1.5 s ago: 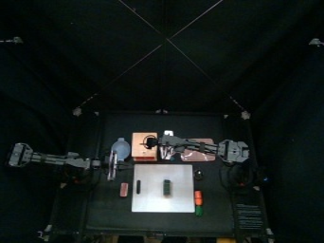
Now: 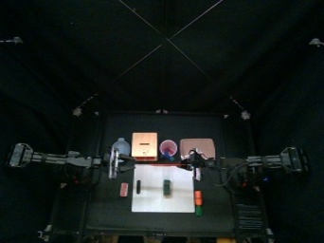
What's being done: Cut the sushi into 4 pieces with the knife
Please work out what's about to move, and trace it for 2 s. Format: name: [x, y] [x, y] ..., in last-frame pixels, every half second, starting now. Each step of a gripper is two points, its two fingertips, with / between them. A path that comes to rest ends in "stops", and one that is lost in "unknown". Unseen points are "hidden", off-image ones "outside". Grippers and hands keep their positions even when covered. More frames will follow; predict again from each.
red knife: [166, 165] [165, 169] [164, 170] stops
robot's left gripper: [133, 158]/[132, 170] [141, 161]/[140, 172] [150, 164]/[149, 175] [154, 165]/[153, 175] [154, 166]/[153, 175]
robot's right gripper: [179, 164]/[179, 163] [178, 169]/[178, 168] [177, 170]/[177, 169] stops

